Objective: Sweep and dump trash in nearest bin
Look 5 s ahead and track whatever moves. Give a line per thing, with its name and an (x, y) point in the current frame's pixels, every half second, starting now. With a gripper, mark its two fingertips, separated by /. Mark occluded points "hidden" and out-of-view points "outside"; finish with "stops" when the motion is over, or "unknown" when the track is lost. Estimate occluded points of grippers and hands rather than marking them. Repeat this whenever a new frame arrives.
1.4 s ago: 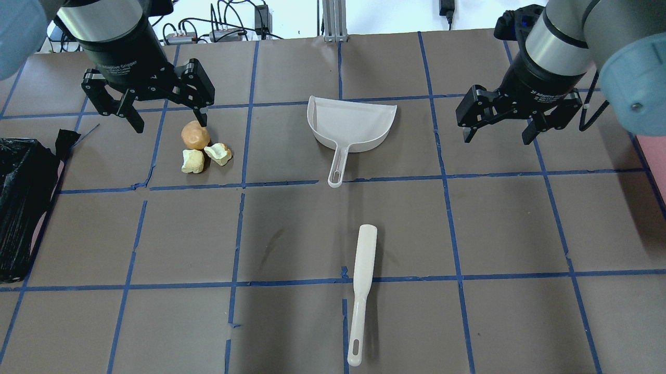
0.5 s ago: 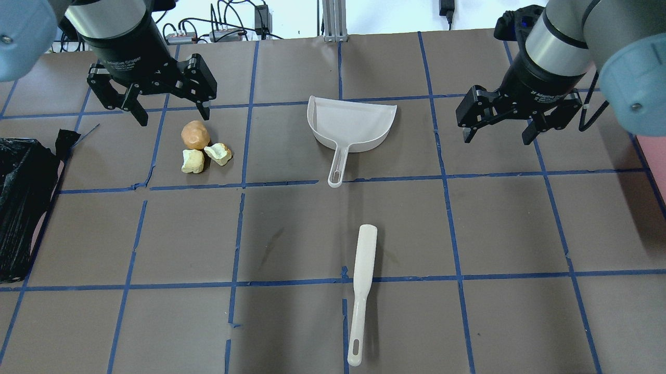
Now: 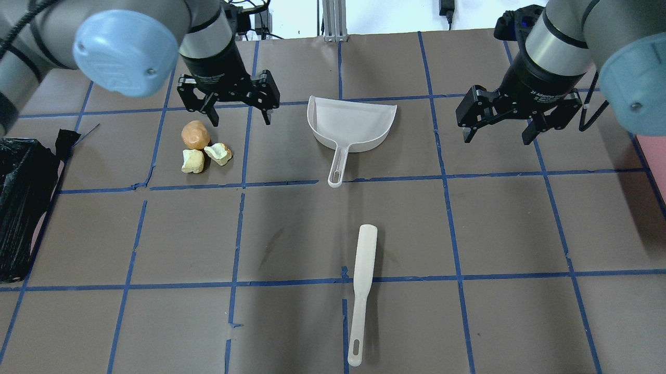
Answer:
white dustpan: (350, 129) (350, 129) (350, 129) (350, 129) (350, 129) (351, 129) (342, 121) (320, 107) (283, 103) (229, 108) (187, 119)
robot's left gripper: (221, 126)/(268, 123) (287, 137)/(329, 139) (318, 154)/(357, 159) (324, 163)/(361, 168) (325, 168)/(361, 174) (330, 174)/(356, 178) (335, 170)/(348, 172) (304, 148)/(318, 149) (241, 142)/(254, 147) (169, 144)/(178, 151) (118, 150)/(125, 159)
robot's right gripper: (468, 138)/(523, 140) (468, 138)/(522, 140) (469, 139)/(524, 141) (475, 139)/(530, 141) (476, 139)/(531, 141) (476, 139)/(531, 141) (476, 139)/(531, 141) (474, 141)/(529, 143) (466, 157)/(522, 162) (427, 177)/(482, 185) (399, 207)/(451, 219)

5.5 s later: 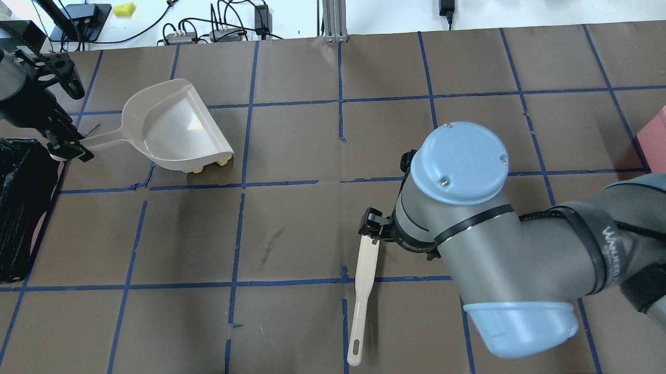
white dustpan: (166, 128) (146, 134) (128, 141) (133, 146) (137, 150) (142, 155) (146, 156) (149, 157) stops
white hand brush: (362, 291) (362, 291) (362, 291) (362, 291) (362, 291) (362, 291) (362, 291) (362, 291) (362, 291) (363, 291) (354, 274)
robot's left gripper: (90, 149)/(94, 160) (63, 151)/(63, 163) (54, 139)/(52, 151) (64, 145)/(62, 156) (74, 151)/(71, 162) (78, 152)/(75, 163) (84, 152)/(81, 163) (89, 152)/(86, 163) stops
robot's right gripper: (378, 240)/(428, 255) (366, 273)/(414, 288) (357, 285)/(403, 301) (353, 293)/(398, 308) (347, 302)/(391, 316) (347, 307)/(390, 321) (341, 312)/(384, 326) (341, 311)/(380, 323) (341, 310)/(377, 321) (352, 314)/(364, 318) (349, 306)/(361, 309)

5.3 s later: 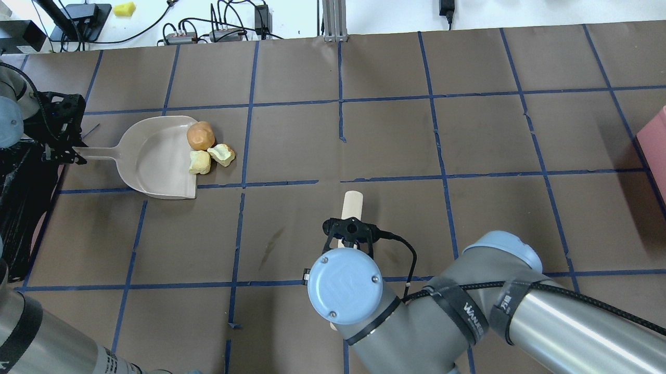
white dustpan: (152, 157) (152, 157) (152, 158) (153, 159) (154, 159) (154, 159) (155, 158) (155, 158) (156, 156) (150, 147) (144, 138)
white hand brush: (344, 258) (309, 220) (279, 189) (256, 172) (238, 166) (220, 164) (205, 162) (191, 162) (181, 161) (223, 154) (264, 148)
round orange-brown bun: (201, 136) (201, 136) (201, 136) hidden hidden hidden hidden hidden hidden hidden (138, 119)
pale yellow bread chunk: (200, 162) (200, 162) (200, 162) (201, 163) hidden hidden hidden hidden hidden hidden (152, 163)
pale yellow bread chunk: (222, 155) (222, 155) hidden hidden hidden hidden hidden hidden hidden hidden (159, 148)
robot's right gripper: (336, 280)/(348, 282) (311, 235)/(323, 235) (283, 198)/(294, 196) (254, 179)/(265, 177) (240, 179)/(251, 177) (223, 183)/(233, 181) (190, 191)/(200, 189) (158, 200)/(170, 200) (177, 188)/(188, 187) (218, 166)/(229, 164) (265, 180)/(276, 178)

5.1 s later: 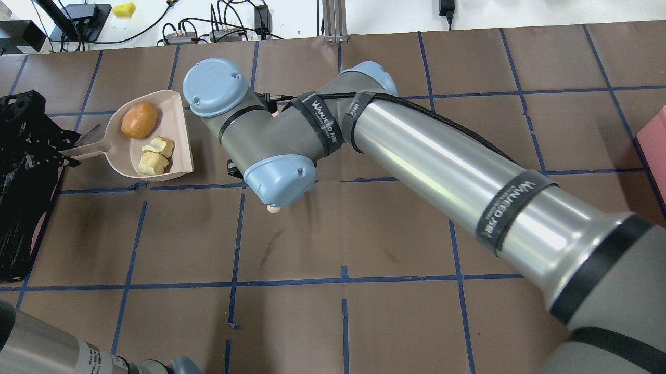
white dustpan: (144, 137) (81, 138) (16, 144) (6, 156) hidden hidden hidden hidden hidden hidden hidden
white hand brush: (270, 148) (311, 184) (348, 227) (357, 251) (354, 259) (347, 267) (343, 272) (344, 276) (347, 277) stops
round orange-brown bun: (138, 119) (70, 128) (0, 138) hidden hidden hidden hidden hidden hidden hidden hidden
pale yellow bread chunk: (152, 163) (88, 167) (20, 175) hidden hidden hidden hidden hidden hidden hidden hidden
pale yellow bread chunk: (159, 148) (93, 149) (23, 155) hidden hidden hidden hidden hidden hidden hidden hidden
robot's left gripper: (84, 155)/(83, 166) (17, 166)/(17, 178) outside outside outside outside outside outside outside outside outside
robot's right gripper: (270, 182)/(281, 180) (319, 212)/(331, 211) (346, 253)/(359, 254) (354, 273)/(366, 274) (350, 283)/(363, 283) (342, 291)/(355, 290) (338, 294)/(350, 294) (341, 300)/(353, 300) (342, 302)/(355, 302) (336, 301)/(360, 300) (330, 283)/(363, 282)

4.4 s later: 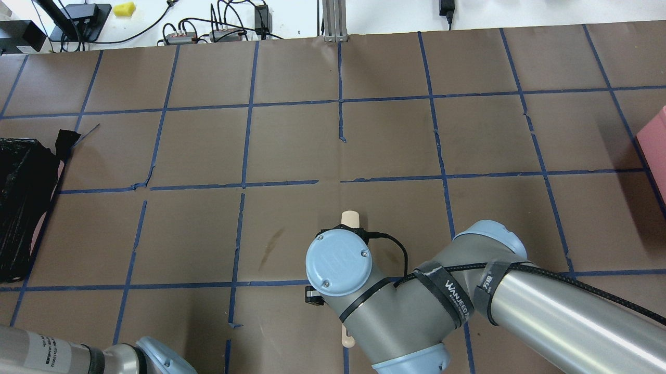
white dustpan: hidden hidden hidden (10, 127) (86, 108) (147, 100) (206, 94) (262, 90) (300, 102) (337, 113) (347, 118)
robot's left gripper: outside outside outside outside outside (82, 107)/(84, 122) (152, 112)/(157, 124) (207, 124)/(216, 132) (266, 141)/(278, 146) (313, 157)/(326, 160) (332, 161)/(345, 163)
robot's right gripper: (339, 302)/(357, 301) (332, 292)/(364, 291) (330, 236)/(371, 236) (358, 178)/(402, 181) (397, 138)/(447, 139) (443, 110)/(496, 110) (455, 109)/(508, 108) stops

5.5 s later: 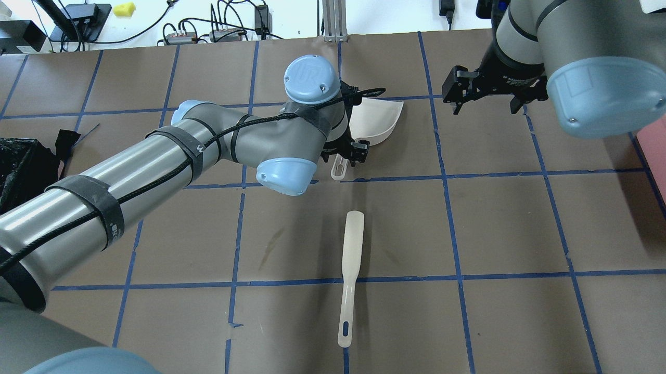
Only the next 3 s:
robot's left gripper: (333, 162)/(355, 165) (302, 144)/(341, 148) (234, 140)/(279, 139) (179, 146)/(232, 141) (146, 135)/(202, 128) (130, 131)/(189, 127) (141, 122)/(198, 117)

